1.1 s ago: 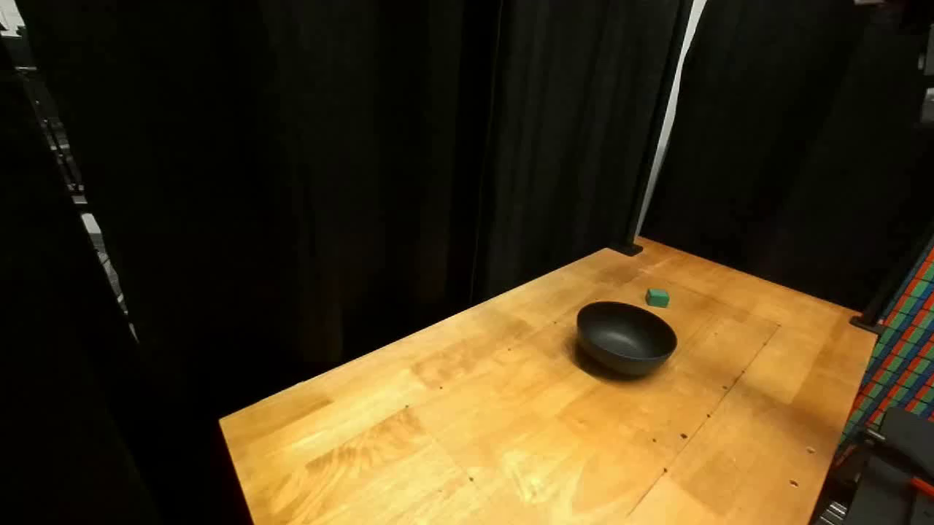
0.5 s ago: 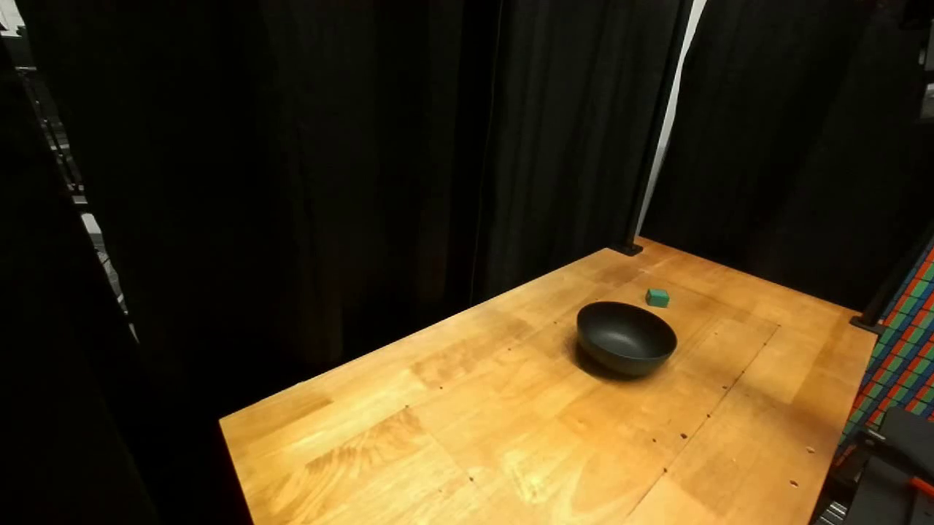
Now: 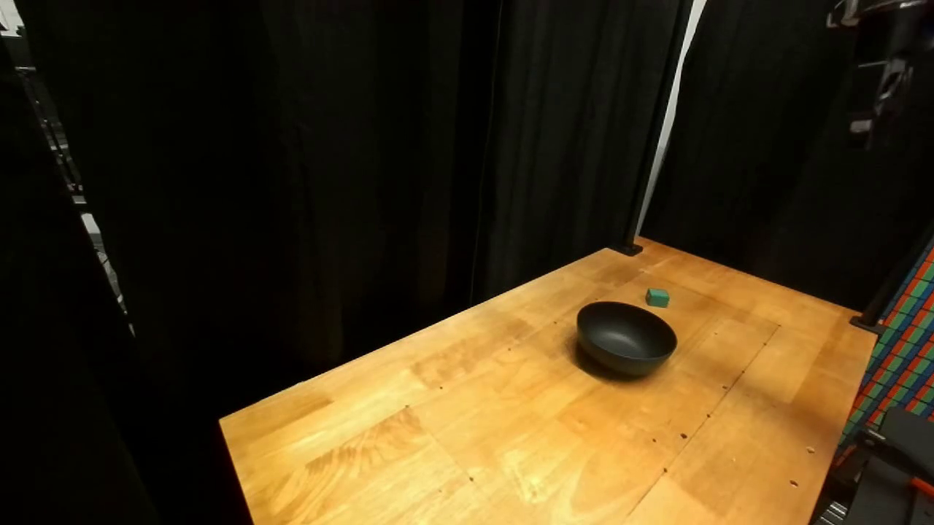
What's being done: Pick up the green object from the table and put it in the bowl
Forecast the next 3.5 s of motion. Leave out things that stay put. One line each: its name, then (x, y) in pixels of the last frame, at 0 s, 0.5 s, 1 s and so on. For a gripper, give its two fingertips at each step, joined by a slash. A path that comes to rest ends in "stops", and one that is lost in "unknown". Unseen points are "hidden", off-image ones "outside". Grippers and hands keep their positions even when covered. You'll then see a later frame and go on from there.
green block: (657, 298) (657, 298) (657, 298) (657, 298) (657, 298) (657, 296) (658, 279) (652, 239)
gripper: (879, 146)/(861, 151) (784, 221)/(746, 230) (717, 264)/(677, 265) (694, 281)/(655, 280) (684, 293)/(646, 289) (670, 298)/(651, 296) (673, 277)/(654, 275) (654, 242)/(636, 233)

